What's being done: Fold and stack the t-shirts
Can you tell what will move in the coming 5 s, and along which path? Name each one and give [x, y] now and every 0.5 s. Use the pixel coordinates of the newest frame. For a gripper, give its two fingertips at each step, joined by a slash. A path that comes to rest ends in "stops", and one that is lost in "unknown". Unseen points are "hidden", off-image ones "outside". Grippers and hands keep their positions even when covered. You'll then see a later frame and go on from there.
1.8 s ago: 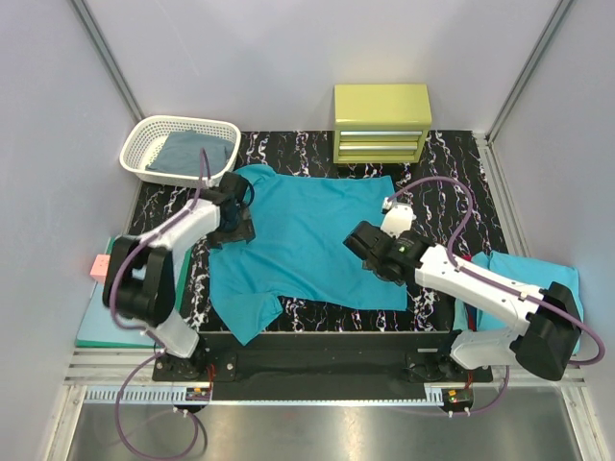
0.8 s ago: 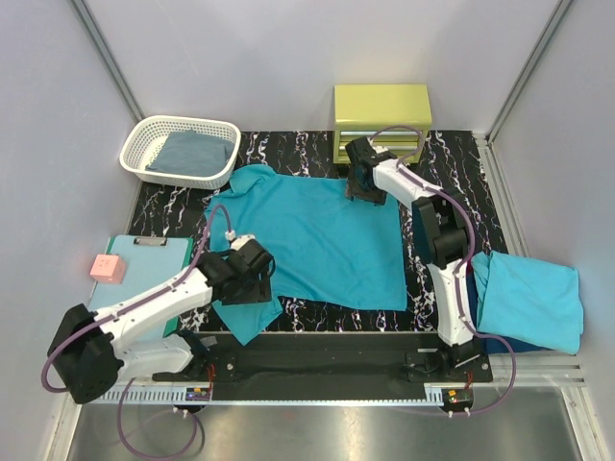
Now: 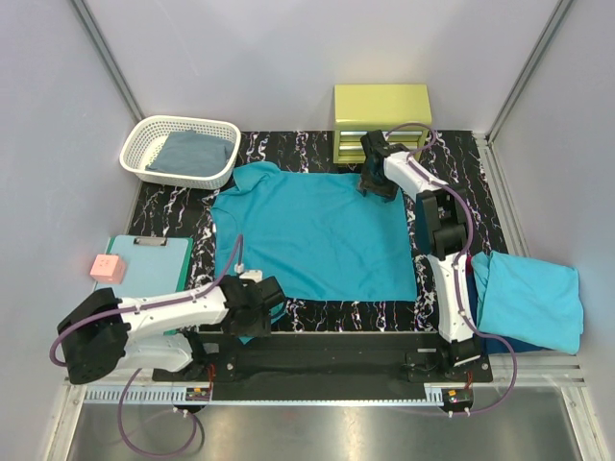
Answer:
robot's left gripper: [239, 335]/[262, 335] [243, 336]/[269, 337] [255, 313]/[281, 314] [253, 311]/[277, 311] [259, 321]/[282, 321] [249, 330]/[276, 332] [257, 238]/[286, 234] [259, 206]/[270, 205] [255, 205]/[261, 205] [255, 194]/[262, 193] [252, 194]/[267, 192]
robot's right gripper: [367, 195]/[386, 201] [373, 193]/[392, 199] [373, 193]/[391, 199] [373, 193]/[391, 199] [374, 192]/[392, 199] [367, 188]/[391, 196] [368, 168]/[398, 177] [367, 216]/[399, 222] [374, 226]/[407, 230] [378, 237]/[411, 243] [380, 248]/[414, 253]

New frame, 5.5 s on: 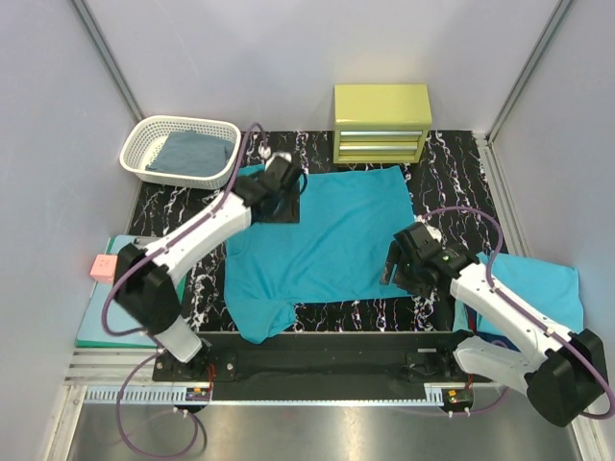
robot's left gripper: [271, 218]/[291, 218] [260, 268]/[280, 268] [258, 278]/[276, 278] [259, 285]/[277, 285] [259, 289]/[277, 289] [259, 301]/[277, 302] [260, 316]/[272, 317] [270, 324]/[287, 327] [271, 333]/[283, 335] [269, 335]/[276, 336] [270, 338]/[270, 338]
robot's right gripper: [382, 282]/[407, 290] [384, 280]/[404, 289] [391, 287]/[404, 295] [395, 295]/[406, 301] [401, 295]/[401, 295] [402, 292]/[406, 295] [402, 293]/[406, 295] [403, 292]/[407, 294] [403, 292]/[407, 294] [402, 291]/[407, 293] [405, 285]/[415, 290]

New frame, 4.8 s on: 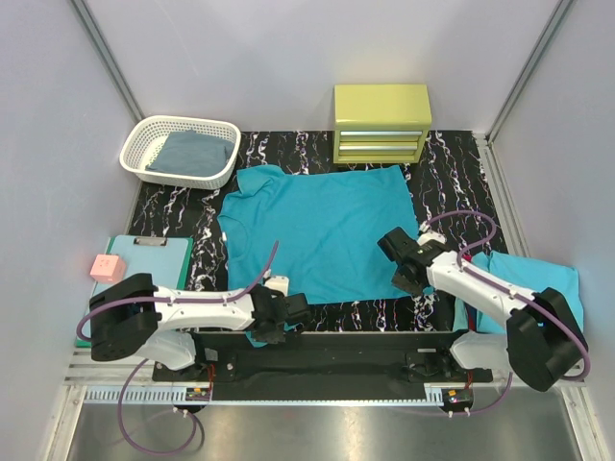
teal t-shirt: [317, 242] [317, 242] [317, 242] [317, 241] [316, 239] [316, 234] [318, 228] [320, 223] stops
robot's left gripper: [270, 338]/[270, 338] [270, 338]/[270, 338] [271, 335]/[271, 335] [267, 334]/[267, 334] [268, 319]/[268, 319] [255, 299]/[255, 299] [247, 274]/[247, 274] [248, 257]/[248, 257] [244, 249]/[244, 249] [247, 245]/[247, 245] [233, 246]/[254, 244]
robot's right gripper: [403, 286]/[409, 289] [408, 290]/[420, 296] [410, 291]/[416, 294] [413, 293]/[413, 293] [418, 278]/[418, 278] [415, 270]/[415, 270] [410, 248]/[410, 248] [412, 226]/[412, 226] [400, 222]/[400, 222] [394, 221]/[394, 221] [384, 218]/[401, 222]

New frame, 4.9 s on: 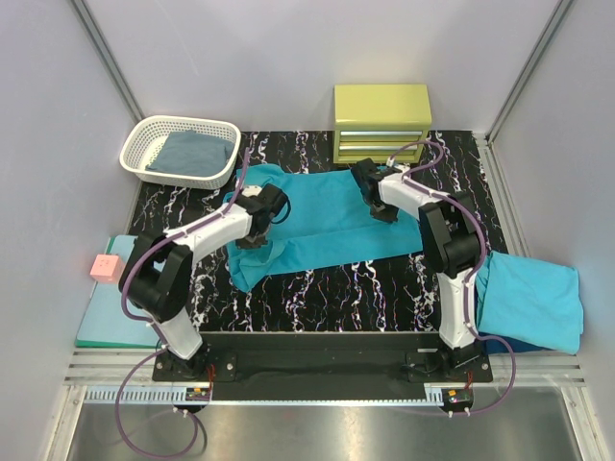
robot's left gripper: [242, 246]/[245, 246] [234, 232]/[266, 228] [278, 259]/[282, 259] [259, 251]/[262, 250] [257, 224]/[259, 224] [252, 215]/[258, 214] [267, 262]/[272, 262] [260, 271]/[264, 271] [260, 268]/[263, 268] [259, 268]/[262, 268] [258, 278]/[259, 278]
robot's right gripper: [392, 221]/[393, 221] [380, 199]/[409, 209] [376, 246]/[406, 252] [377, 242]/[408, 249] [381, 240]/[412, 247] [387, 243]/[419, 251] [388, 249]/[420, 257] [387, 250]/[418, 258] [386, 239]/[391, 241] [390, 241]/[390, 241] [388, 251]/[388, 251]

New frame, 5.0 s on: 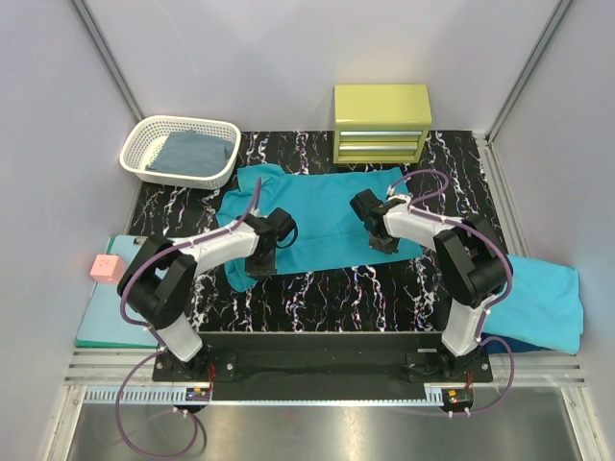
teal t-shirt: [314, 224] [315, 233] [316, 237] [316, 238] [316, 238] [317, 241] [320, 255] [324, 266] stops
robot's left gripper: [258, 278]/[259, 278] [253, 298]/[255, 299] [252, 291]/[261, 291] [248, 259]/[253, 259] [249, 264]/[252, 264] [254, 273]/[256, 273] [260, 299]/[262, 299] [255, 303]/[259, 303] [247, 240]/[271, 238] [241, 215]/[258, 212] [243, 208]/[259, 205]
robot's right gripper: [388, 251]/[388, 251] [383, 270]/[383, 270] [386, 282]/[386, 282] [382, 270]/[382, 270] [379, 269]/[379, 269] [379, 270]/[379, 270] [381, 278]/[381, 278] [390, 295]/[390, 295] [363, 233]/[374, 236] [399, 199]/[409, 204] [406, 204]/[421, 211]

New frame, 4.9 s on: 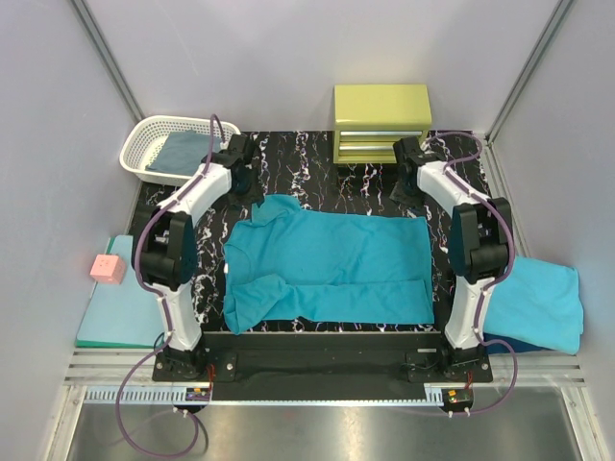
robot's left gripper: [242, 209]/[259, 205] [244, 208]/[260, 204] [245, 208]/[261, 204] [246, 207]/[260, 204] [249, 207]/[263, 204] [256, 193]/[268, 191] [270, 185]/[281, 182] [273, 195]/[283, 193] [277, 197]/[277, 197] [274, 178]/[274, 178] [266, 182]/[266, 182]
robot's right gripper: [401, 204]/[413, 210] [407, 212]/[422, 220] [408, 218]/[422, 225] [414, 218]/[418, 220] [416, 219]/[416, 219] [416, 219]/[416, 219] [415, 217]/[415, 217] [415, 216]/[415, 216] [415, 216]/[415, 216] [415, 216]/[415, 216] [423, 208]/[423, 208]

